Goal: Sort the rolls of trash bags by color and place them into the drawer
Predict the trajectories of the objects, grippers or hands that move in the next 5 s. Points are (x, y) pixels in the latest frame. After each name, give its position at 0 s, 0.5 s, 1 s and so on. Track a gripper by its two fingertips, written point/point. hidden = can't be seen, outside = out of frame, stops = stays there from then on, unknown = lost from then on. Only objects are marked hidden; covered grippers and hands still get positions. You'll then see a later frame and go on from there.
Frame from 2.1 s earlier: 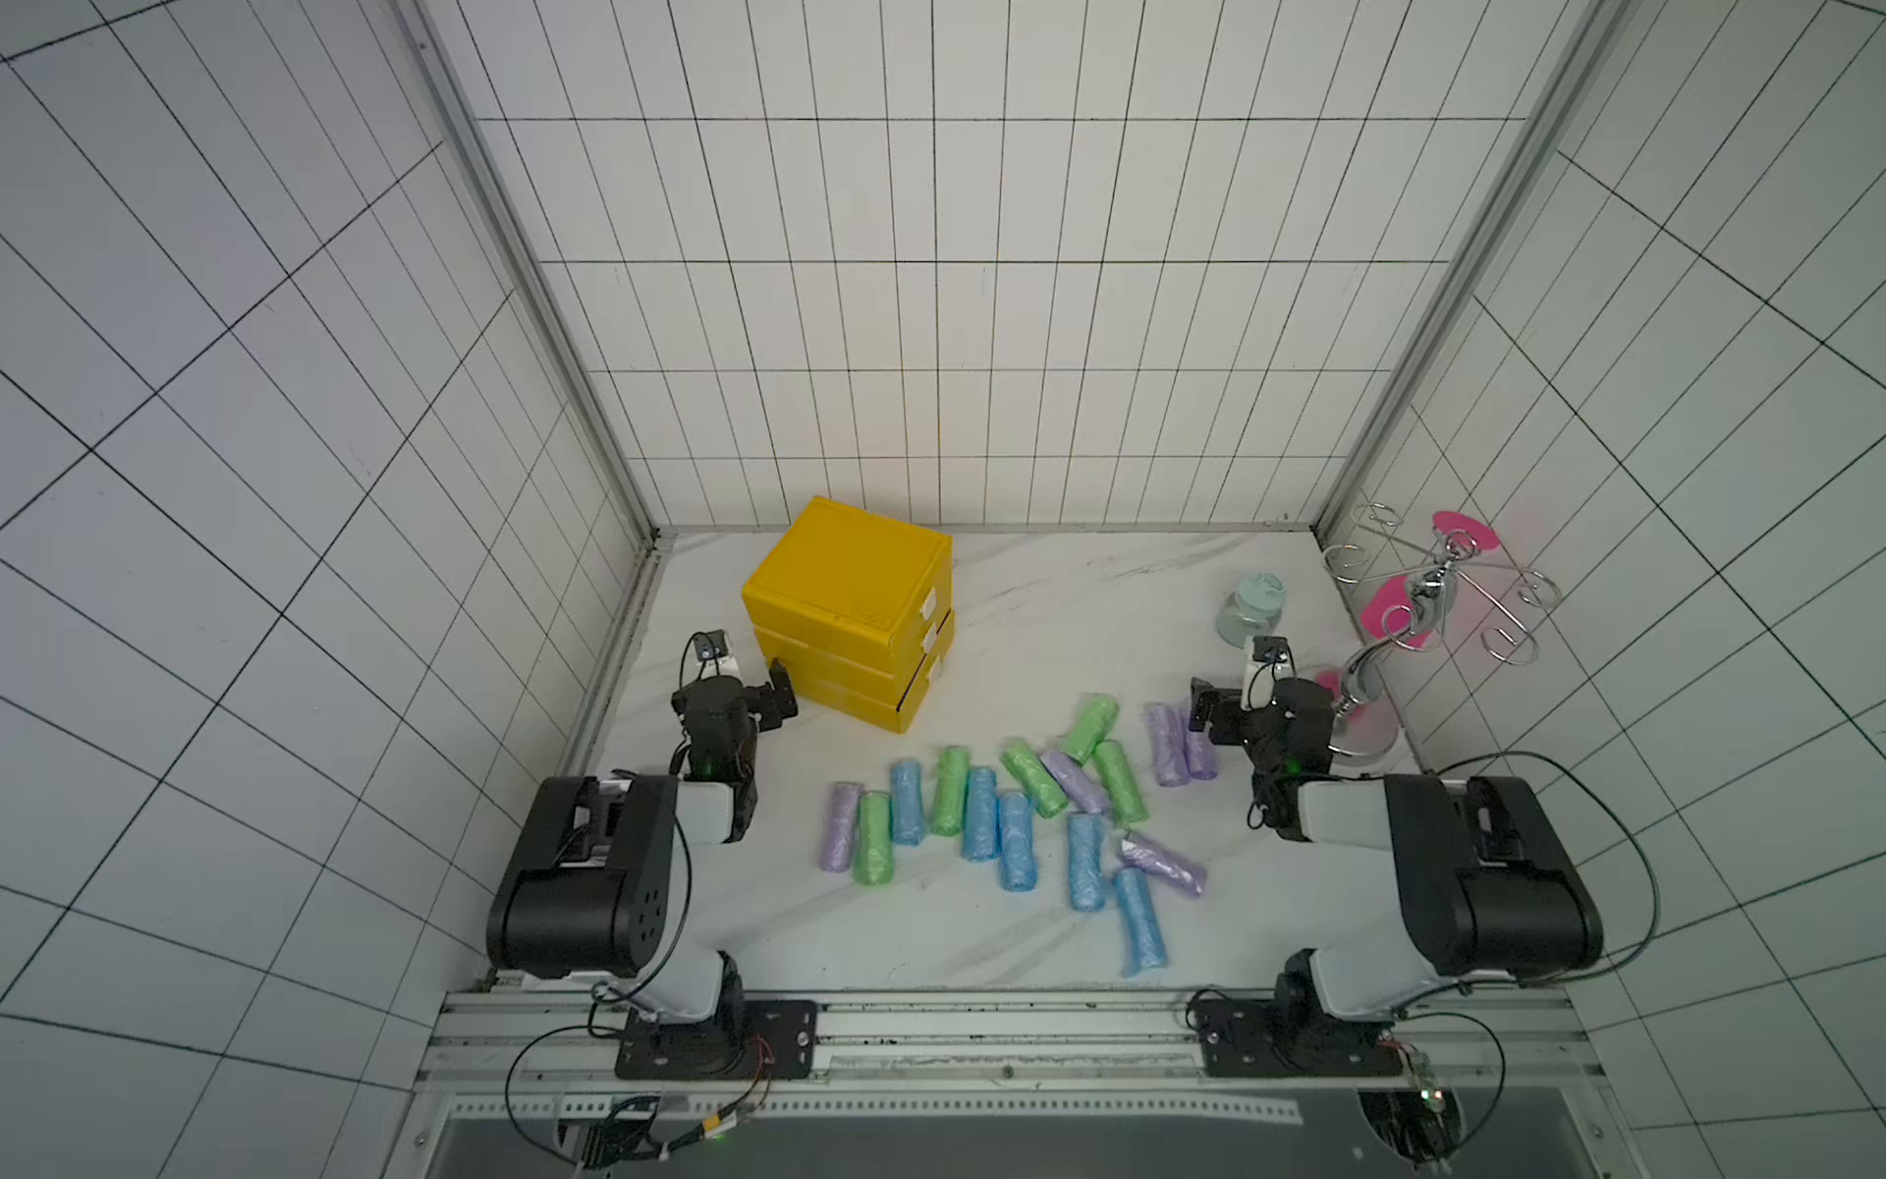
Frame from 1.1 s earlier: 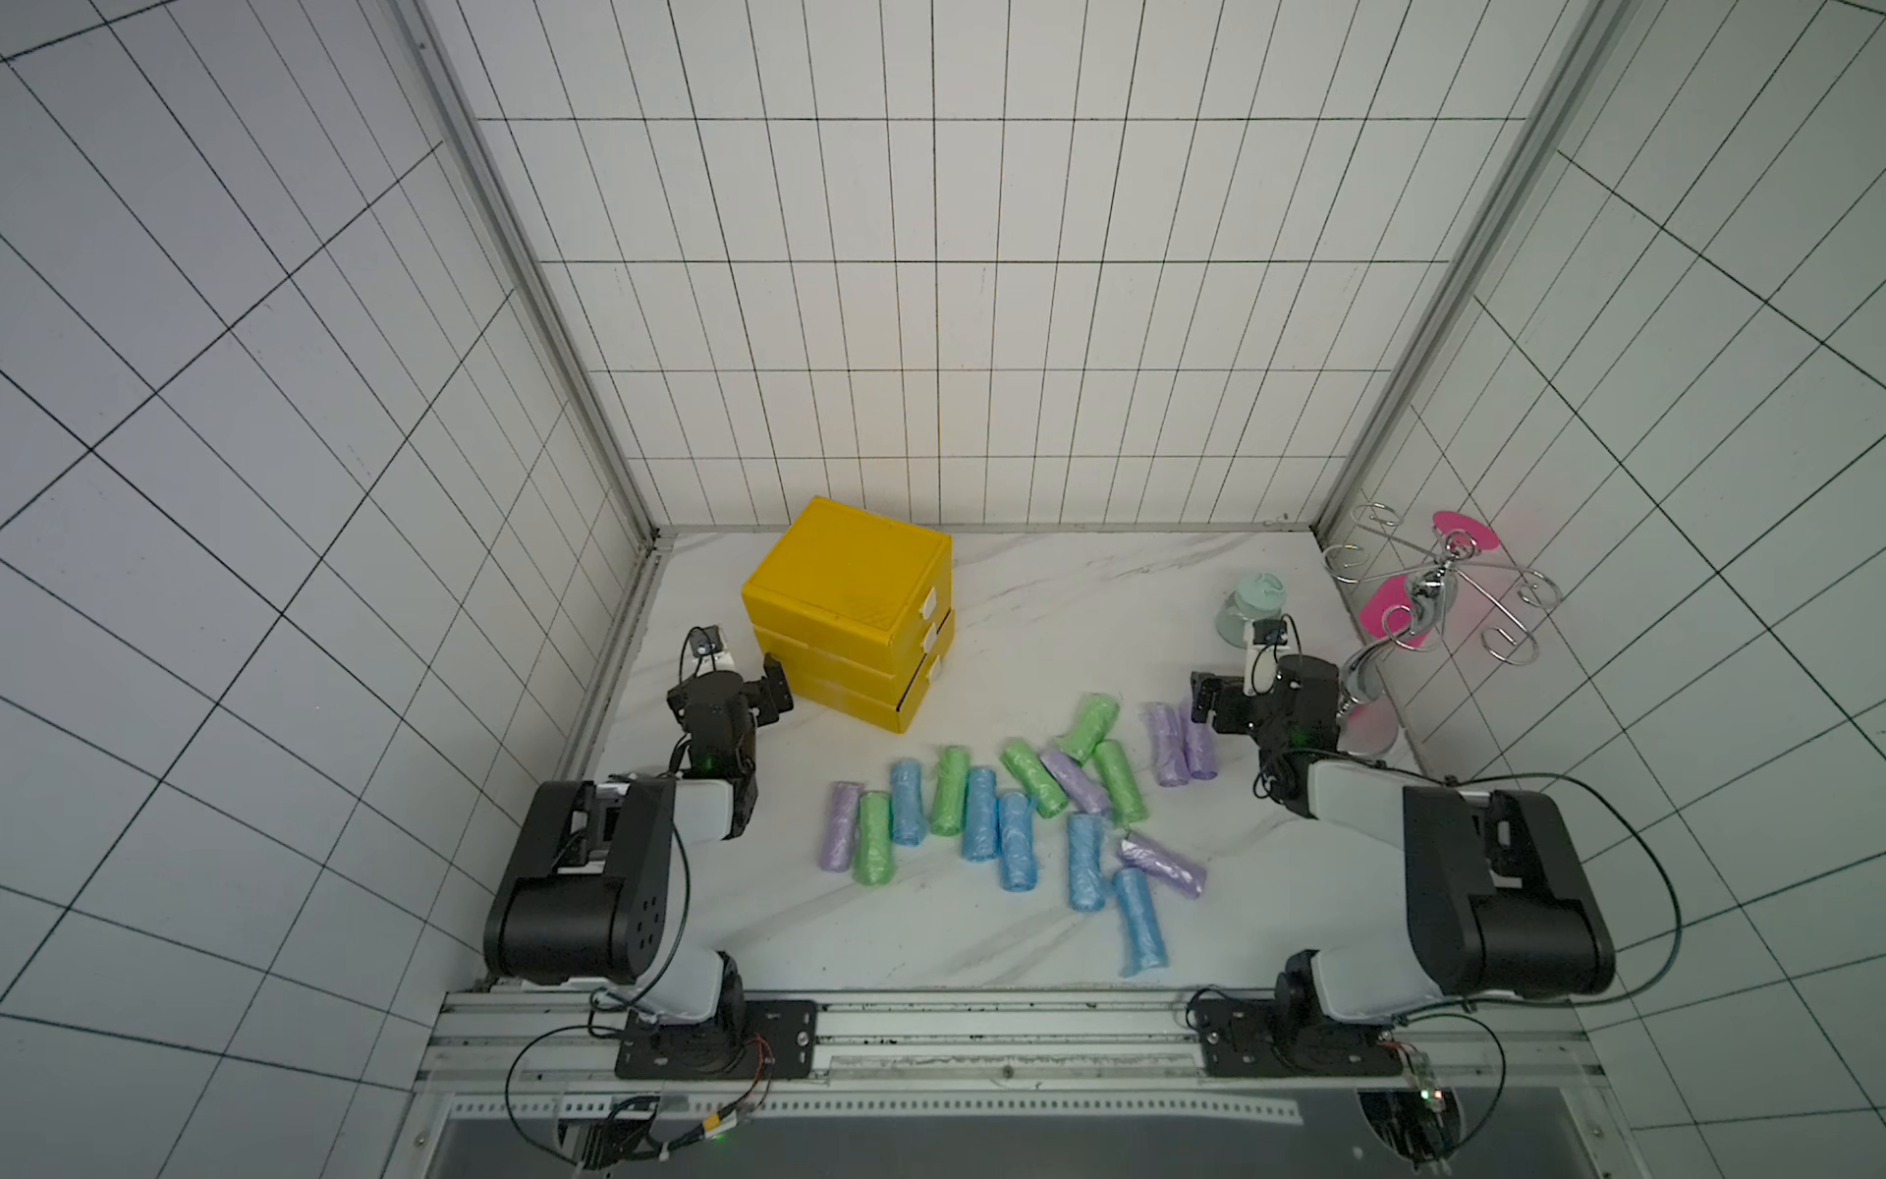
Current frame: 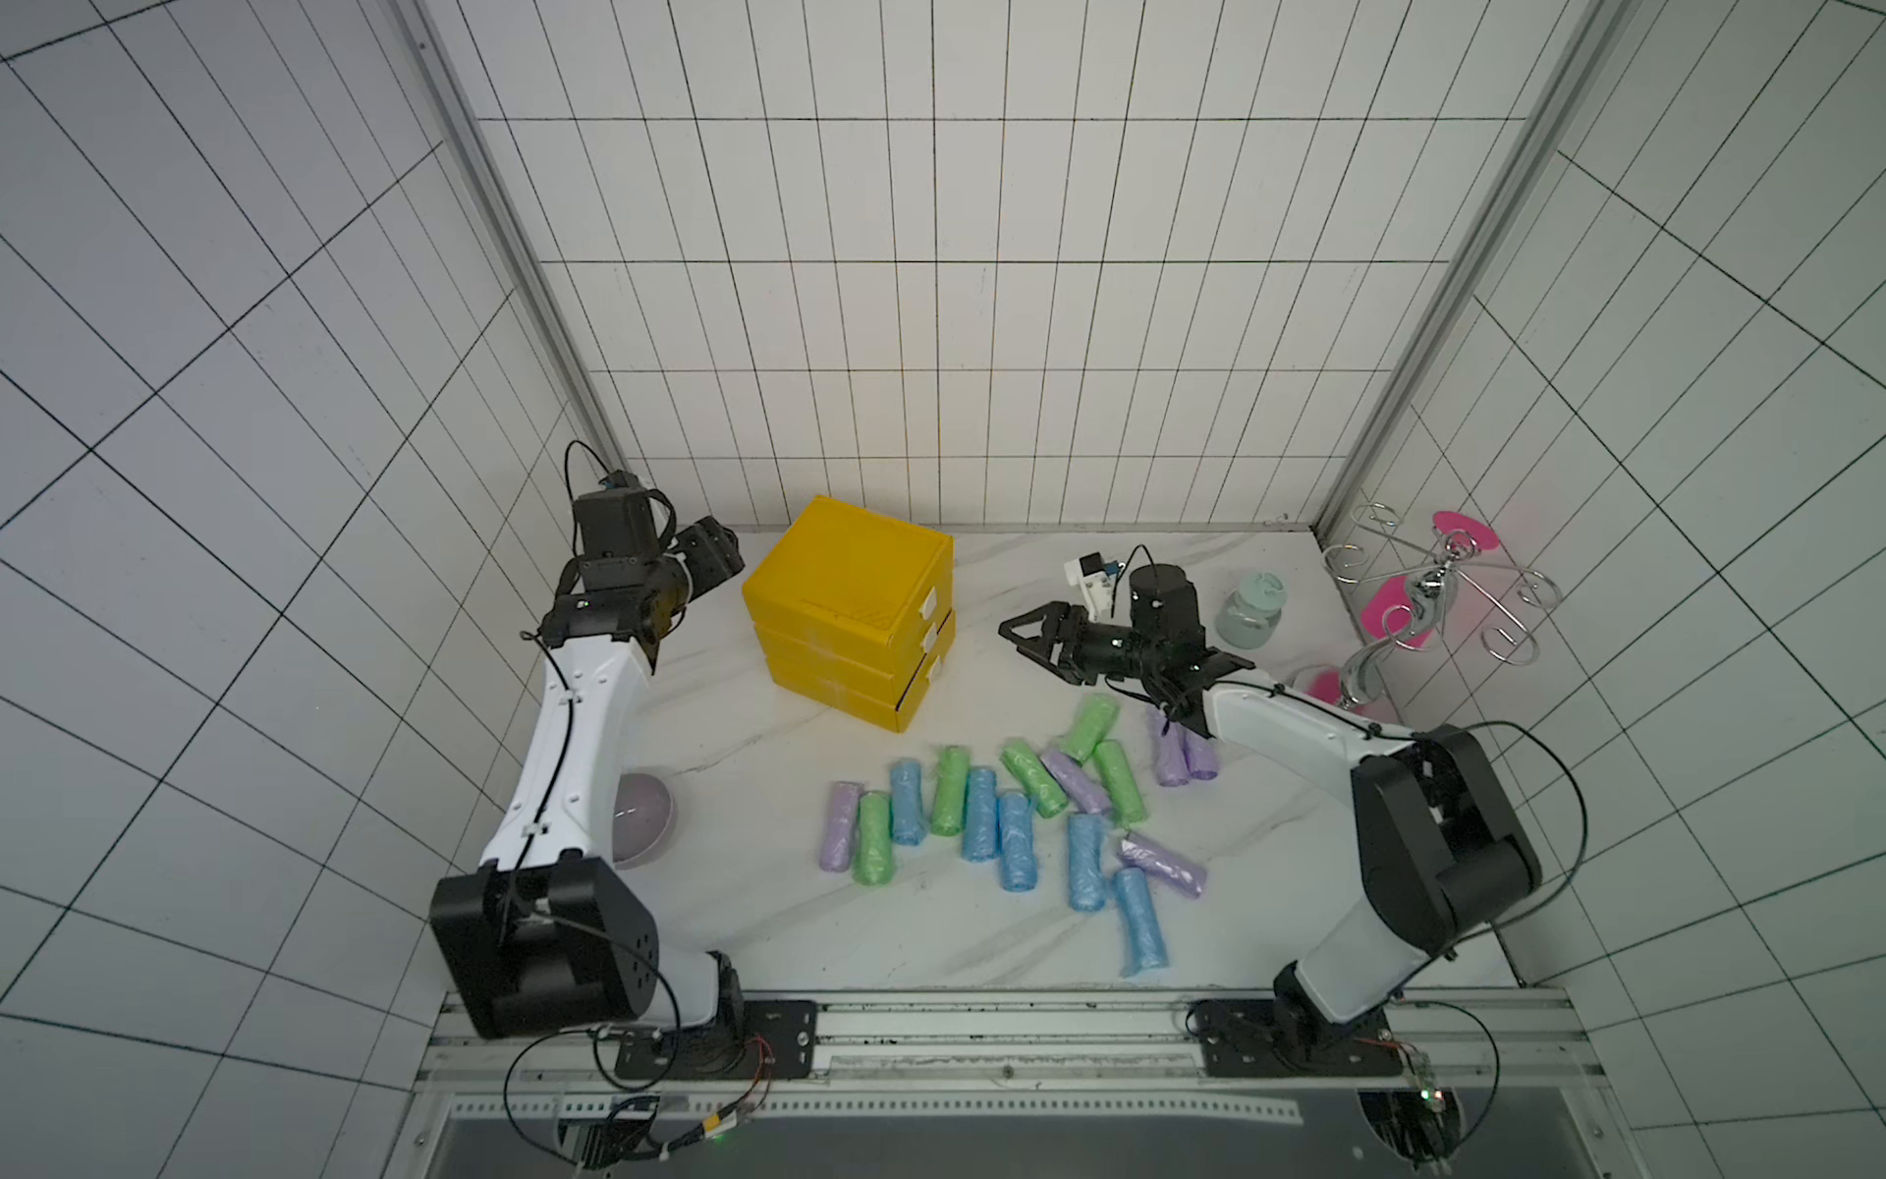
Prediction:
yellow drawer cabinet: (852, 610) (855, 610) (871, 612) (887, 616) stops
yellow drawer: (890, 595) (892, 595) (905, 592) (919, 587) (919, 587) (919, 587) (932, 587) (993, 587) (1017, 589) stops
robot's left gripper: (686, 565)/(733, 537) (742, 577)/(779, 549) (790, 610)/(828, 586) (769, 597)/(813, 574) (782, 589)/(827, 571) (783, 597)/(826, 580) (785, 599)/(827, 583) (785, 598)/(824, 582) (786, 597)/(826, 582) (786, 597)/(825, 581) (768, 583)/(810, 566)
robot's right gripper: (1000, 628)/(1017, 646) (965, 596)/(974, 608) (979, 605)/(992, 622) (991, 578)/(1008, 600) (978, 582)/(995, 602) (968, 587)/(983, 603) (980, 588)/(983, 590) (1041, 584)/(1042, 585) (1072, 577)/(1075, 579) (1072, 572)/(1097, 585) (1124, 592)/(1156, 601)

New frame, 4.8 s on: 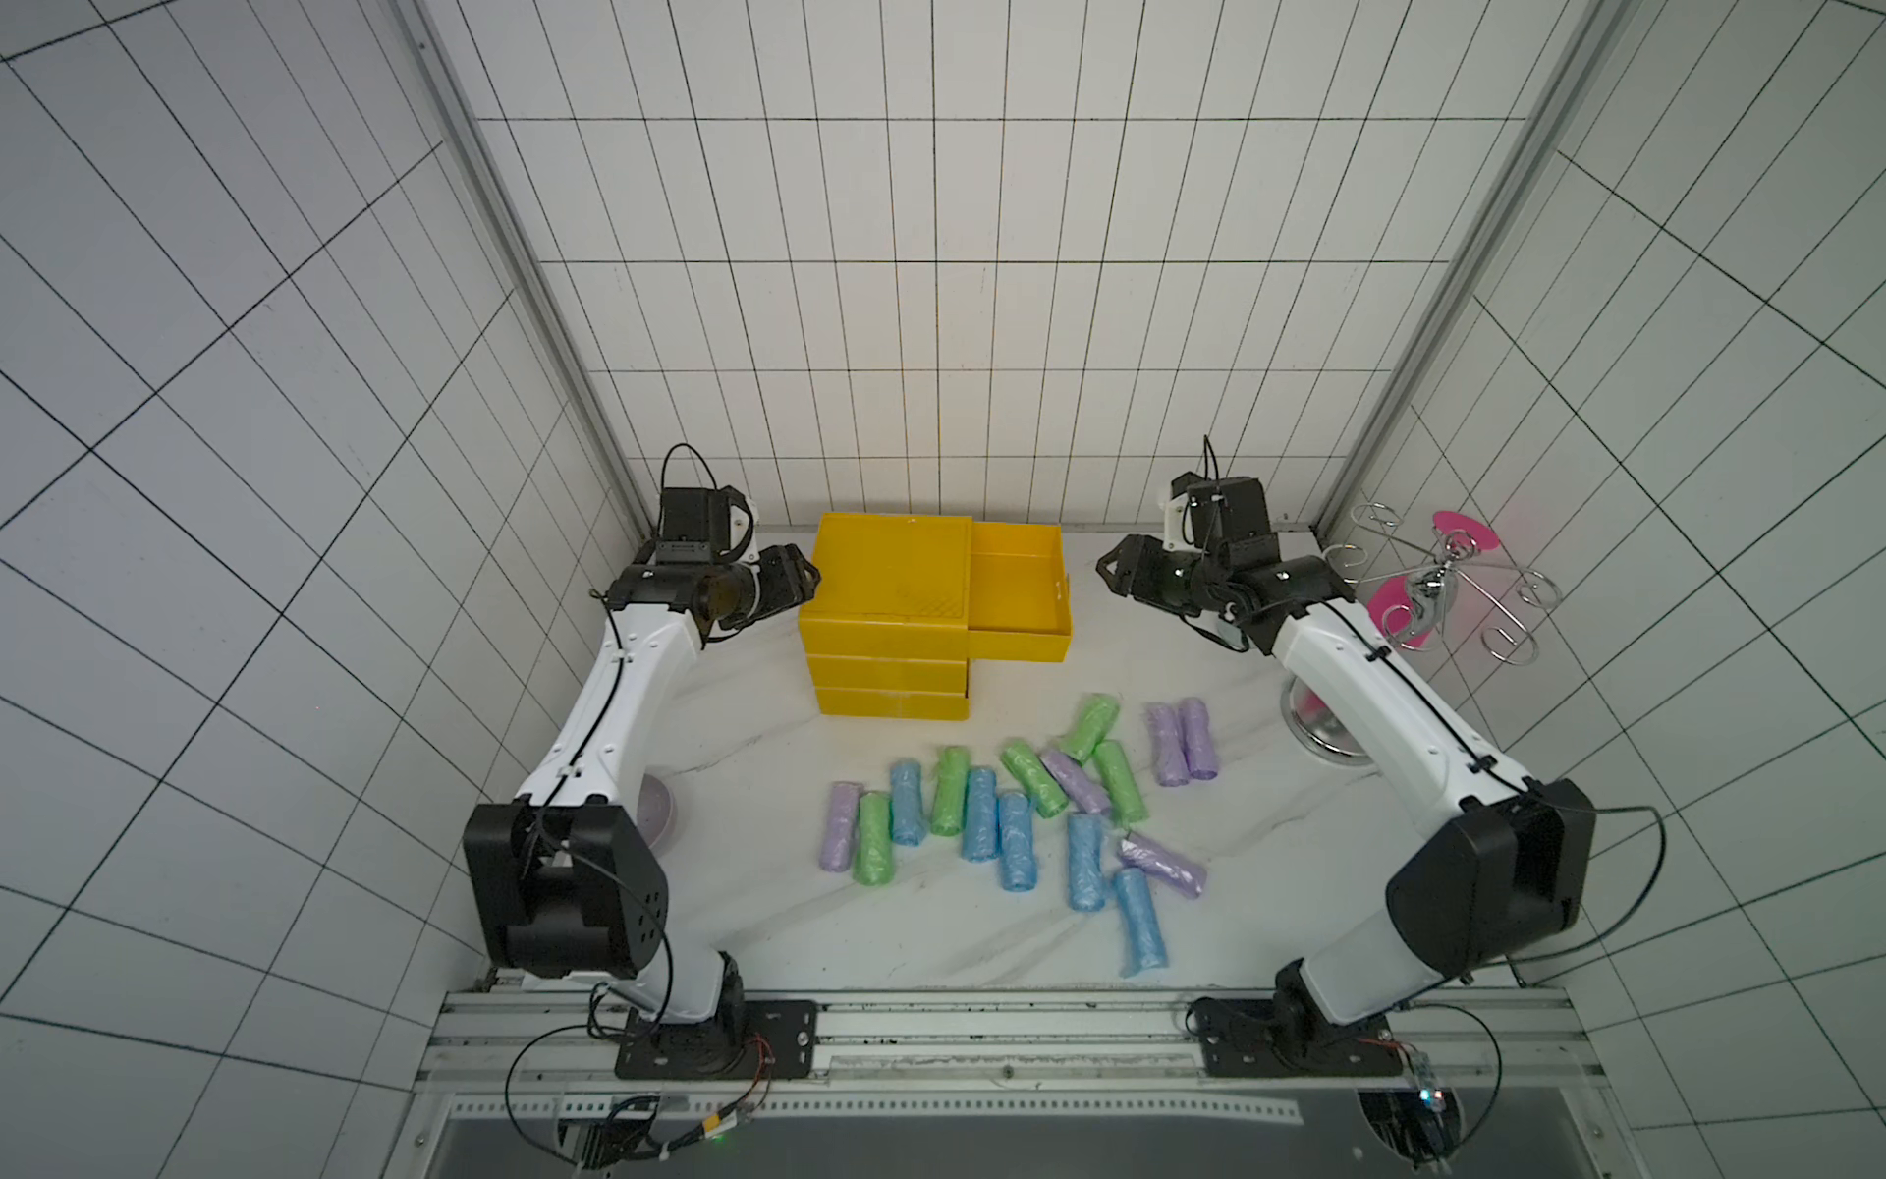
blue trash bag roll: (1137, 920) (1137, 920) (1137, 920) (1137, 920) (1135, 917) (1091, 800) (1037, 654) (1001, 571) (992, 583) (983, 596) (981, 598)
robot's left gripper: (777, 593)/(818, 576) (814, 641)/(859, 629) (879, 738)/(924, 733) (888, 761)/(934, 755) (890, 758)/(935, 752) (872, 684)/(918, 677) (796, 581)/(838, 563) (796, 580)/(833, 559) (798, 586)/(834, 566) (826, 605)/(868, 591) (858, 678)/(905, 674)
robot's right gripper: (1101, 565)/(1133, 577) (1126, 703)/(1153, 706) (1129, 866)/(1157, 864) (1136, 924)/(1170, 920) (1126, 921)/(1145, 919) (1141, 816)/(1157, 816) (1032, 603)/(1045, 604) (992, 579)/(1003, 581) (979, 571)/(1008, 577) (1038, 553)/(1071, 555) (1109, 731)/(1142, 731)

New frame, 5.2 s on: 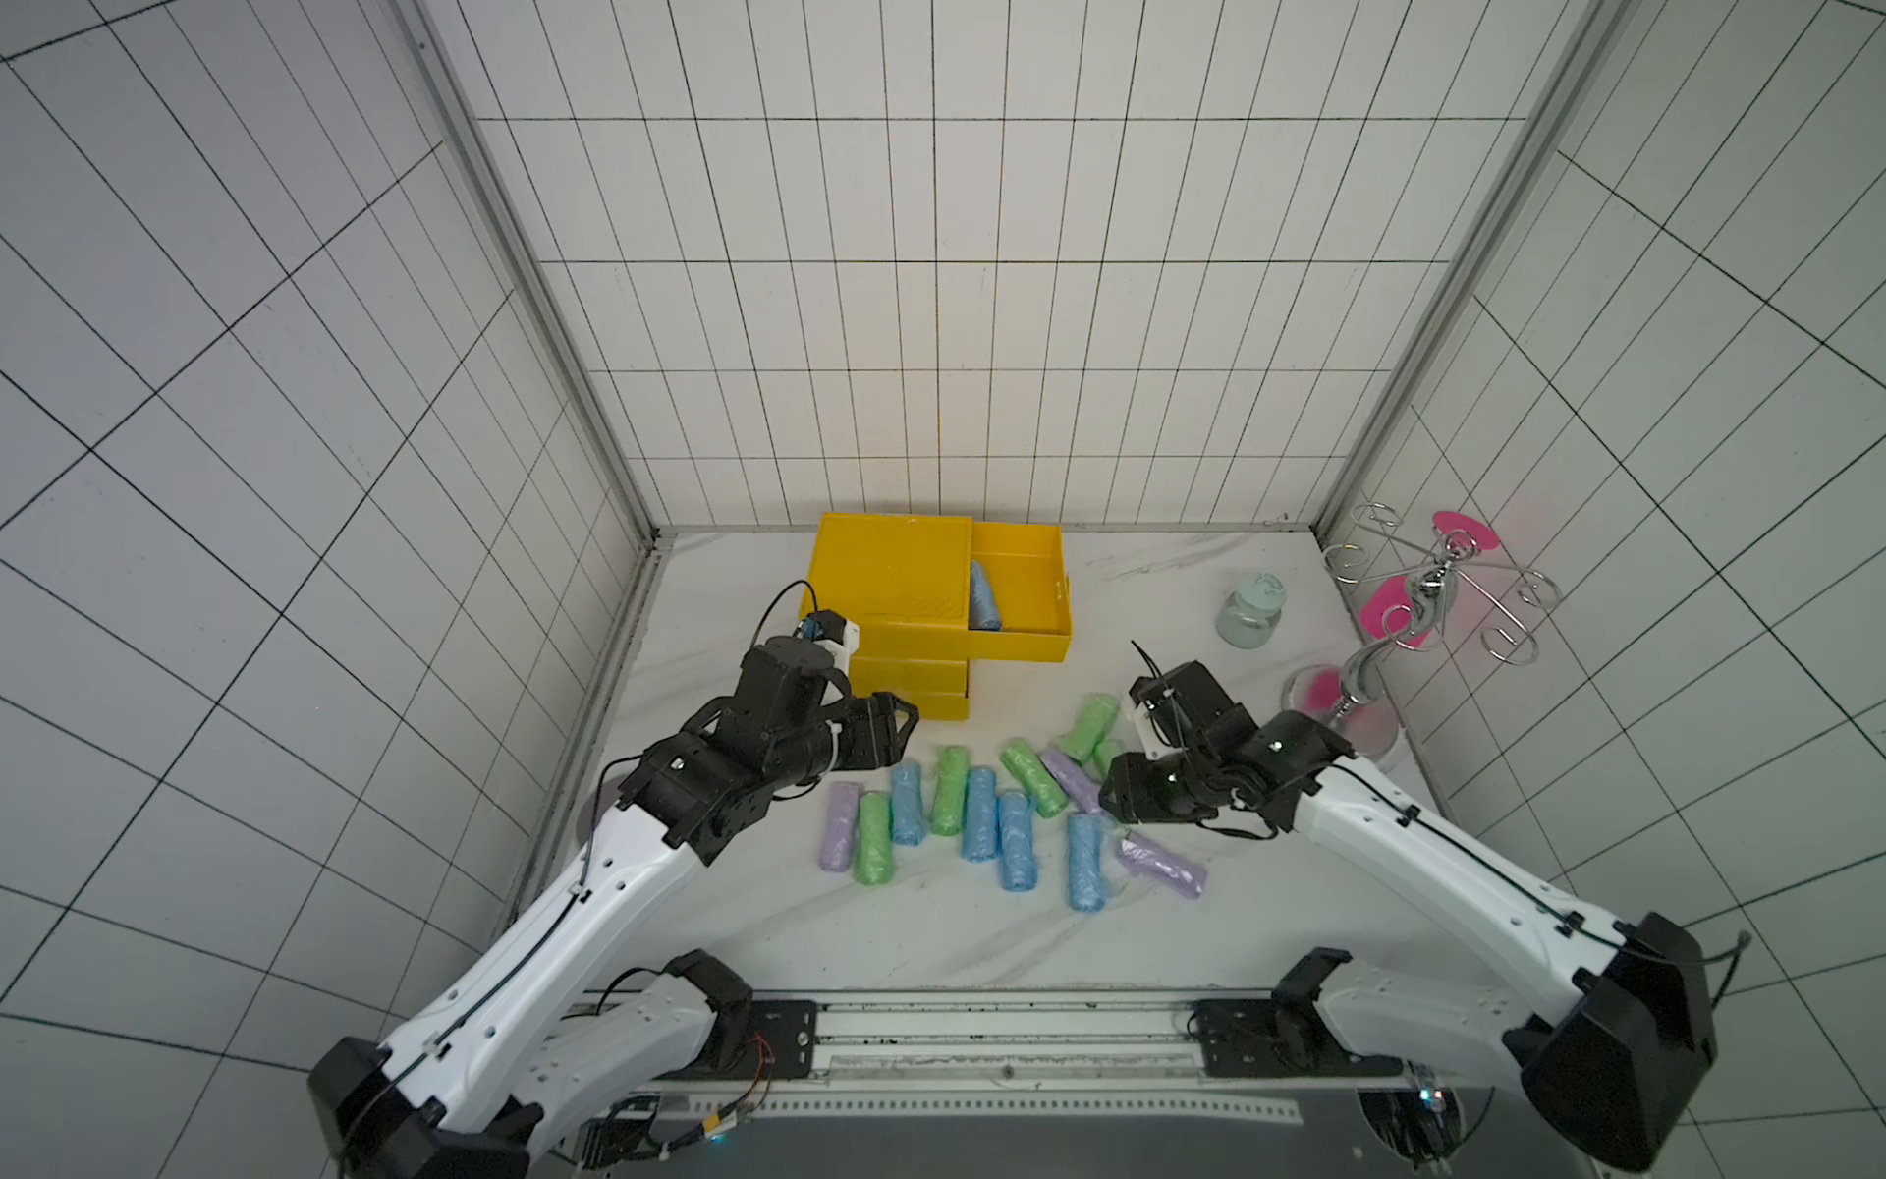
blue trash bag roll: (1084, 861) (1084, 861) (1079, 861) (1099, 843) (1076, 690) (1019, 574) (1003, 584) (1002, 595) (1012, 597) stops
robot's left gripper: (868, 718)/(915, 714) (868, 768)/(913, 761) (867, 767)/(912, 760) (868, 733)/(917, 727) (838, 619)/(886, 606) (816, 547)/(859, 527) (822, 569)/(864, 550) (819, 589)/(860, 571) (850, 609)/(895, 598) (882, 693)/(926, 687) (880, 784)/(921, 773)
robot's right gripper: (1100, 801)/(1133, 801) (1073, 848)/(1105, 850) (1071, 850)/(1085, 851) (1093, 828)/(1104, 829) (1071, 675)/(1082, 675) (1010, 547)/(1020, 547) (1003, 577)/(1011, 577) (984, 574)/(1011, 576) (1028, 531)/(1058, 531) (1074, 711)/(1104, 711) (1027, 822)/(1058, 824)

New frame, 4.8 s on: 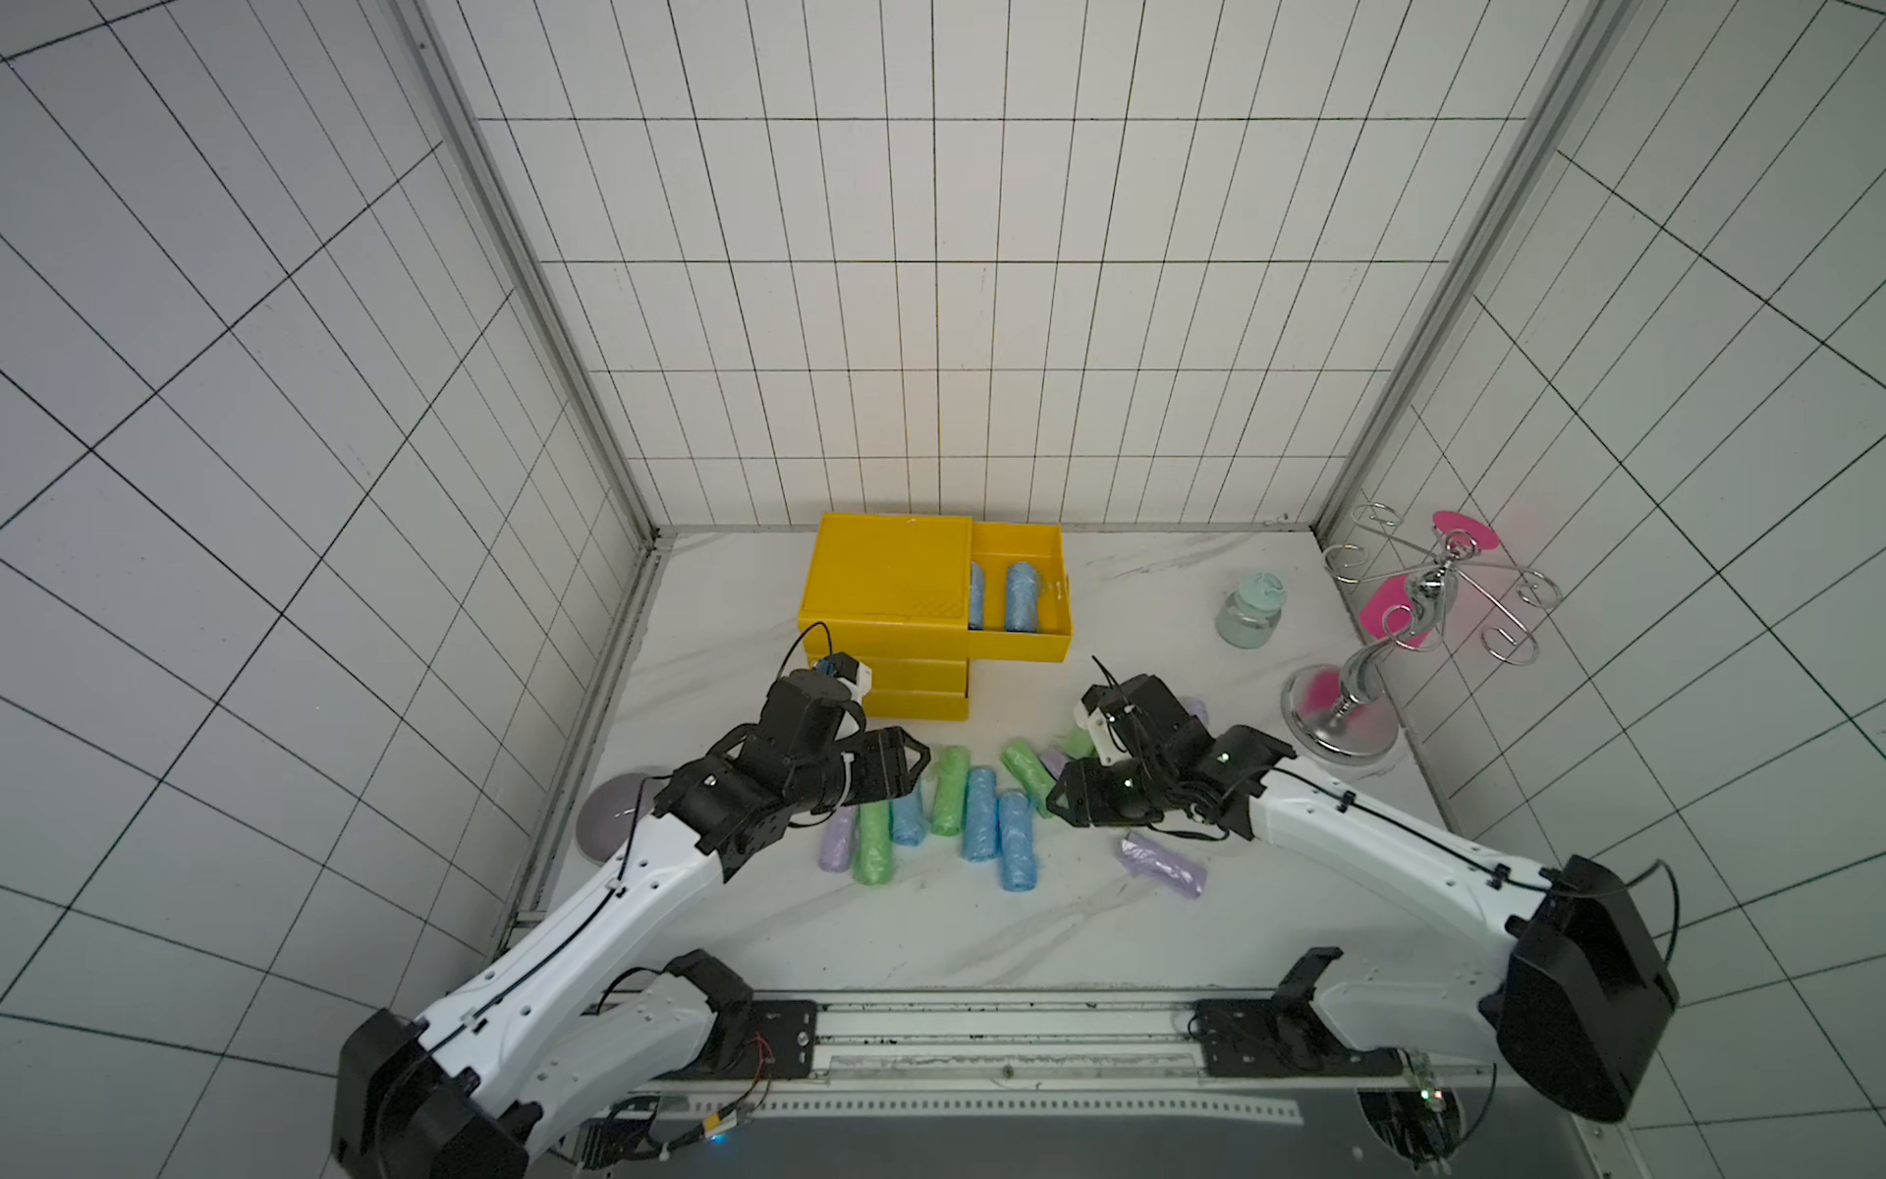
blue trash bag roll: (1017, 840) (1013, 838) (1016, 804) (1030, 720) (1039, 635) (1007, 575) stops
robot's left gripper: (885, 762)/(927, 754) (877, 790)/(917, 779) (877, 787)/(917, 776) (895, 697)/(937, 690) (896, 598)/(935, 587) (877, 573)/(915, 559) (874, 580)/(911, 567) (866, 631)/(907, 621) (869, 728)/(912, 718) (864, 809)/(905, 795) (860, 812)/(900, 797)
robot's right gripper: (1047, 805)/(1079, 806) (1000, 846)/(1029, 849) (1006, 843)/(1017, 844) (1040, 808)/(1049, 808) (1036, 640)/(1046, 642) (1003, 569)/(1012, 572) (994, 566)/(1019, 574) (1025, 551)/(1051, 557) (1054, 748)/(1085, 750) (999, 825)/(1029, 830) (972, 829)/(1001, 835)

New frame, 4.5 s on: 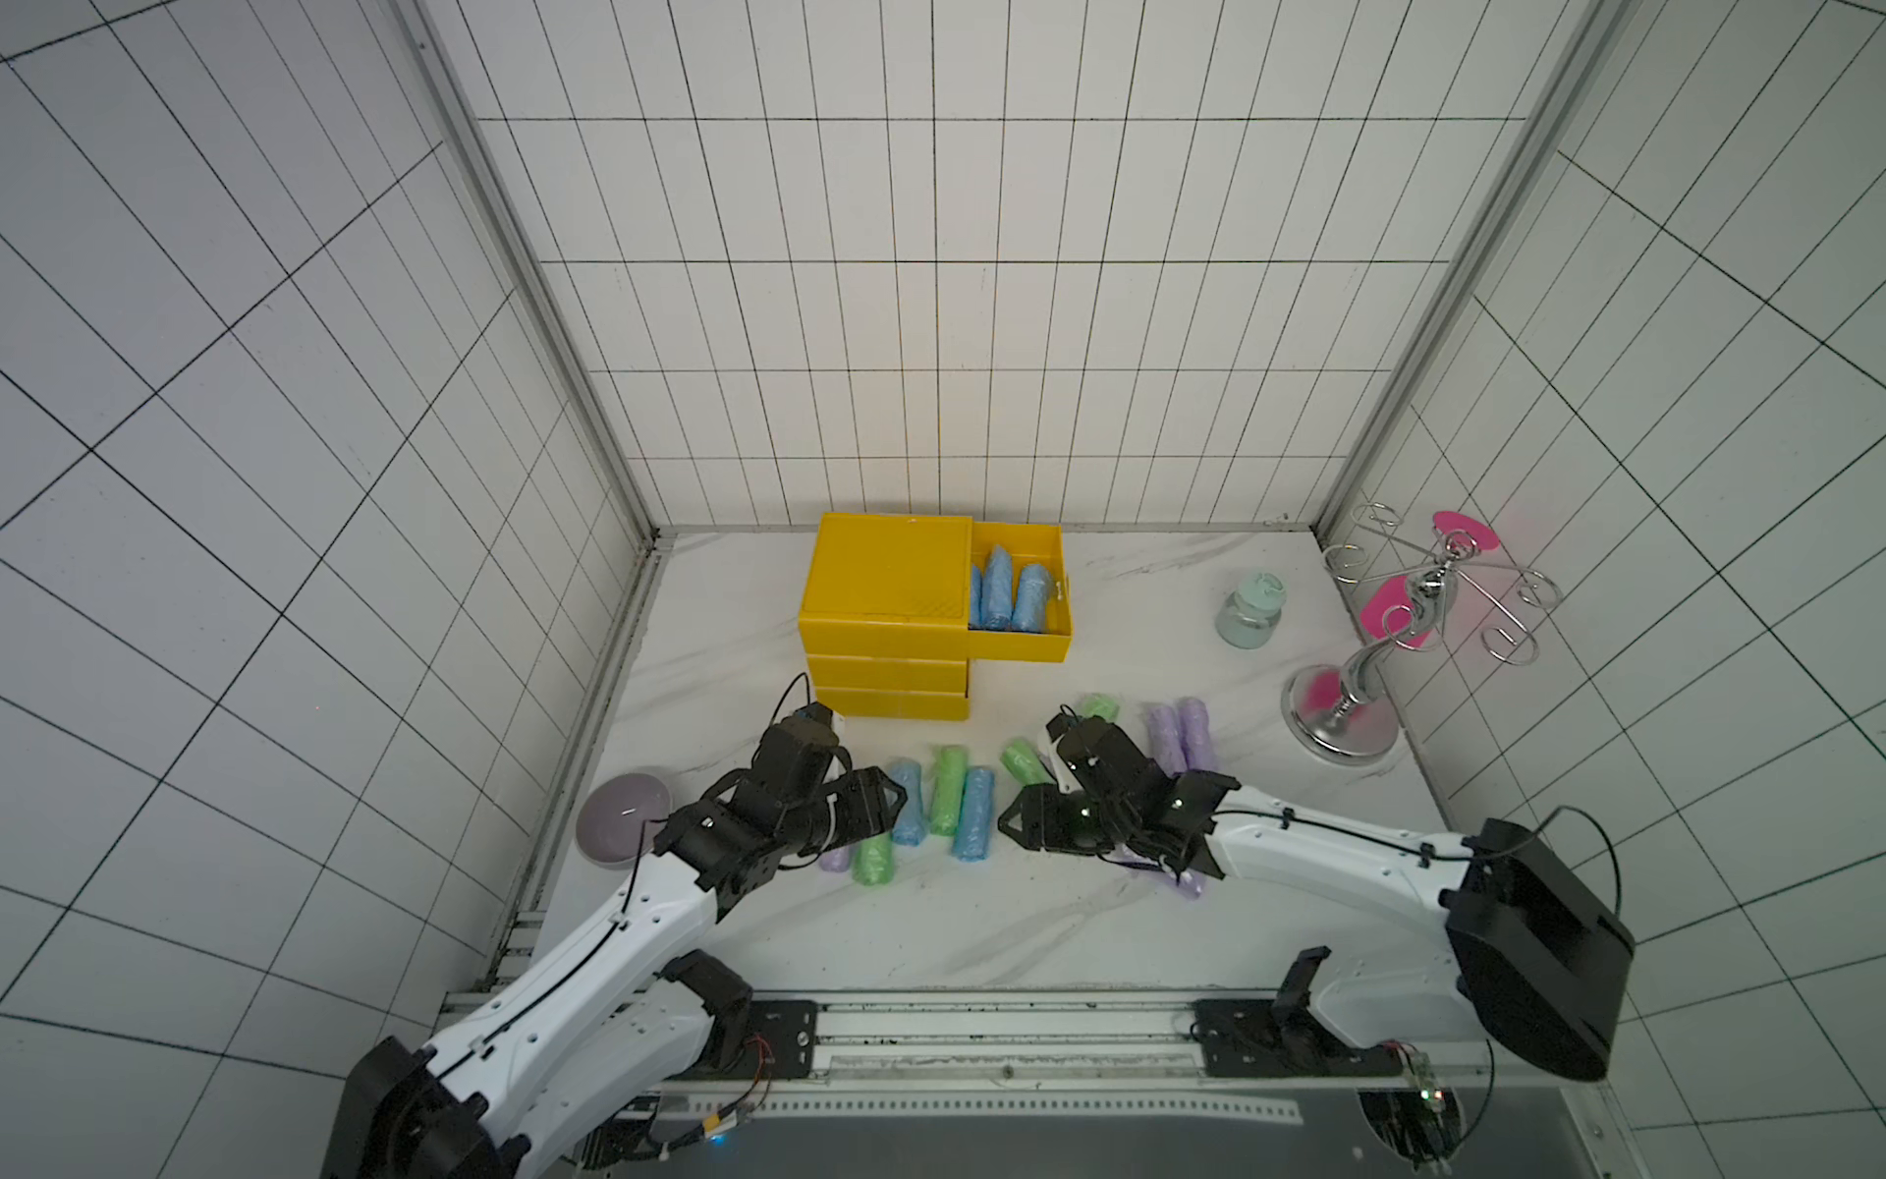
blue trash bag roll: (972, 814) (966, 807) (960, 801) (958, 799) (955, 799) (957, 786) (975, 722) (994, 650) (1014, 578) stops
robot's left gripper: (864, 809)/(905, 795) (860, 812)/(900, 797) (860, 813)/(900, 798) (858, 813)/(899, 798) (856, 810)/(897, 796) (856, 796)/(899, 783) (884, 707)/(929, 698) (872, 608)/(917, 596) (858, 601)/(900, 585) (853, 618)/(896, 602) (837, 677)/(875, 663)
robot's right gripper: (999, 825)/(1029, 830) (972, 829)/(1001, 835) (957, 819)/(982, 824) (953, 807)/(980, 814) (946, 811)/(971, 818) (953, 804)/(960, 806) (1035, 785)/(1042, 786) (1055, 607)/(1062, 608) (1021, 577)/(1029, 579) (1014, 558)/(1041, 565) (990, 584)/(1018, 581)

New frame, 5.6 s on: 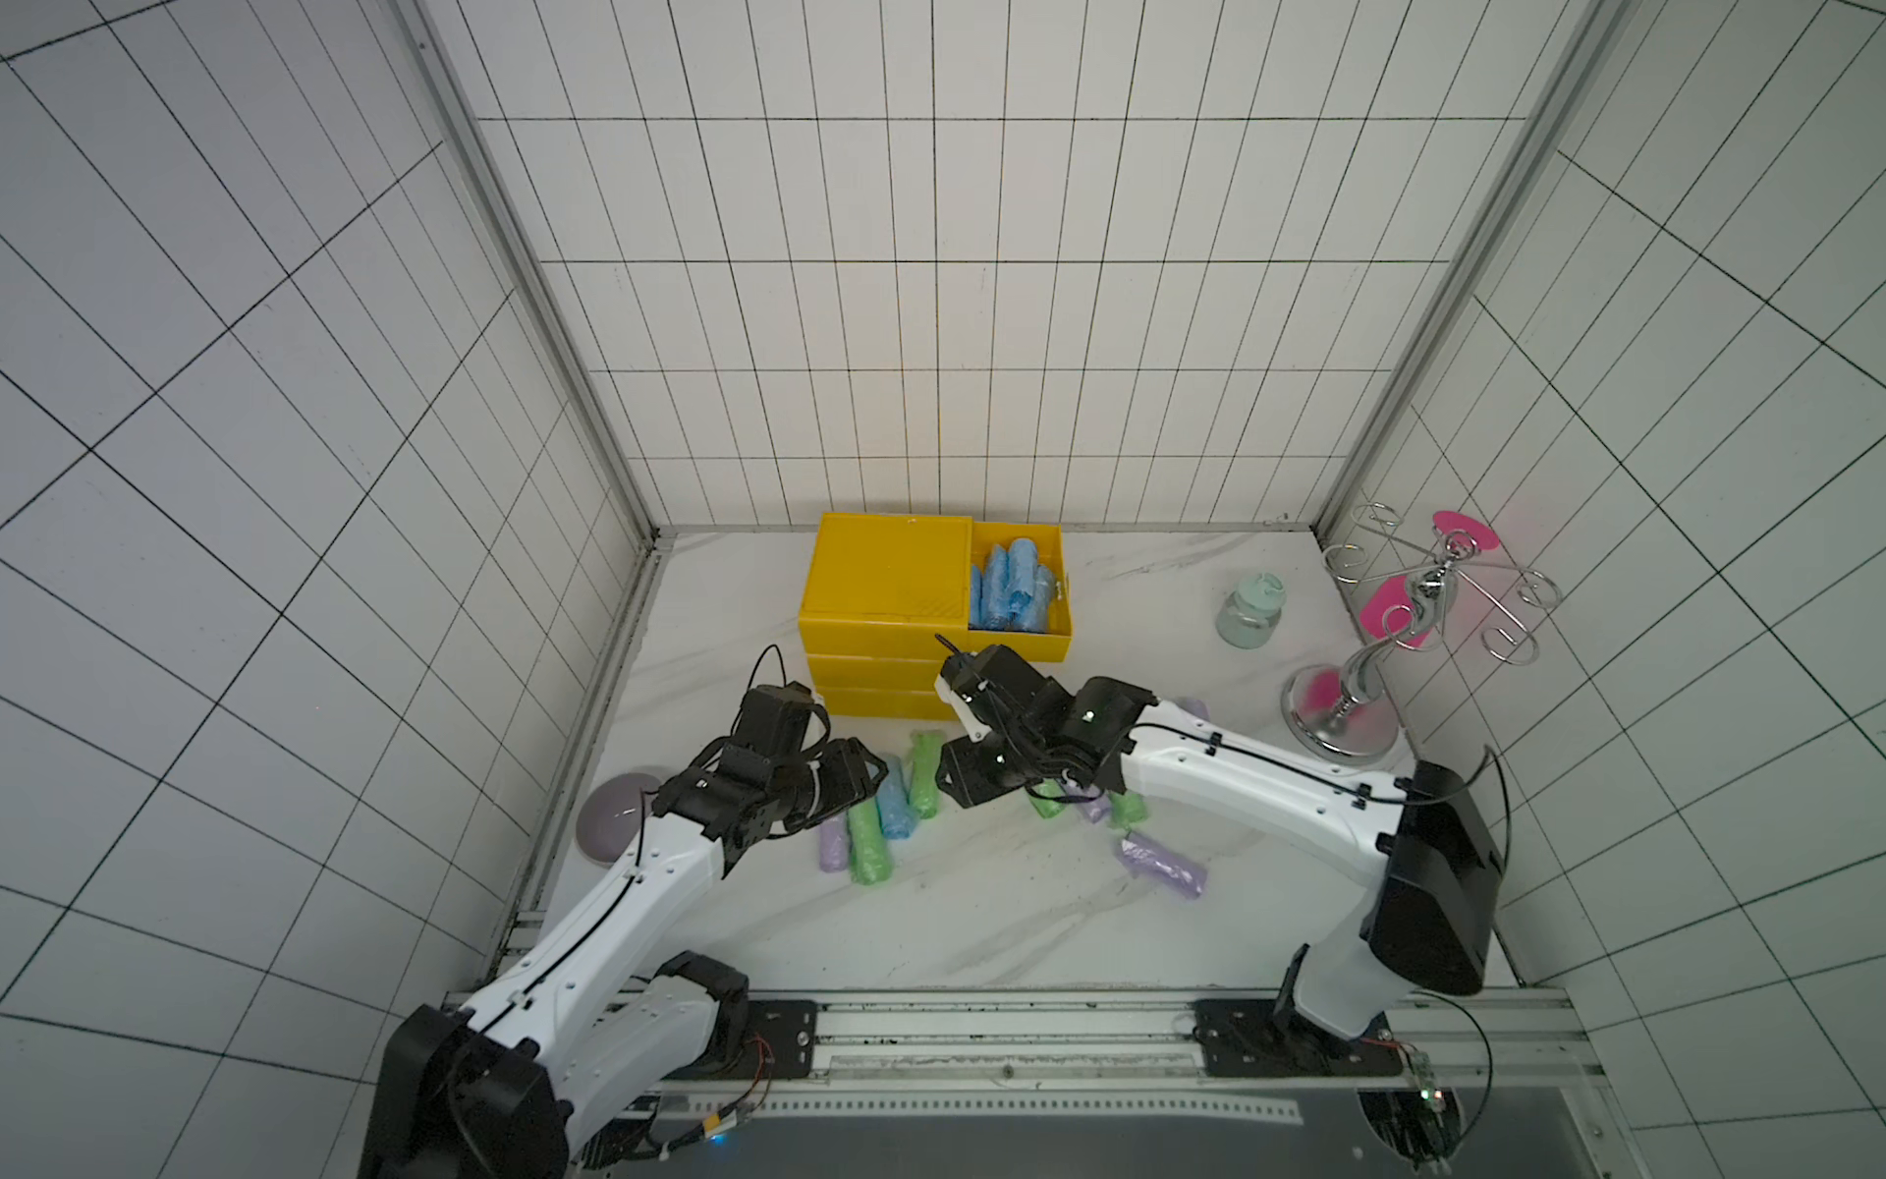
blue trash bag roll: (893, 796) (893, 796) (893, 796) (899, 781) (937, 714) (1022, 583) (996, 570) (994, 579) stops
robot's left gripper: (849, 787)/(884, 768) (806, 784)/(843, 757) (810, 785)/(846, 757) (810, 783)/(846, 756) (806, 665)/(846, 645) (796, 575)/(842, 559) (777, 574)/(823, 557) (790, 582)/(833, 565) stops
robot's right gripper: (938, 784)/(965, 774) (878, 808)/(906, 797) (879, 809)/(907, 798) (888, 803)/(902, 798) (933, 729)/(946, 726) (1015, 578)/(1026, 580) (989, 574)/(999, 579) (973, 577)/(986, 583) (982, 536)/(1006, 549) (1012, 557)/(1019, 560) (1013, 582)/(1020, 585)

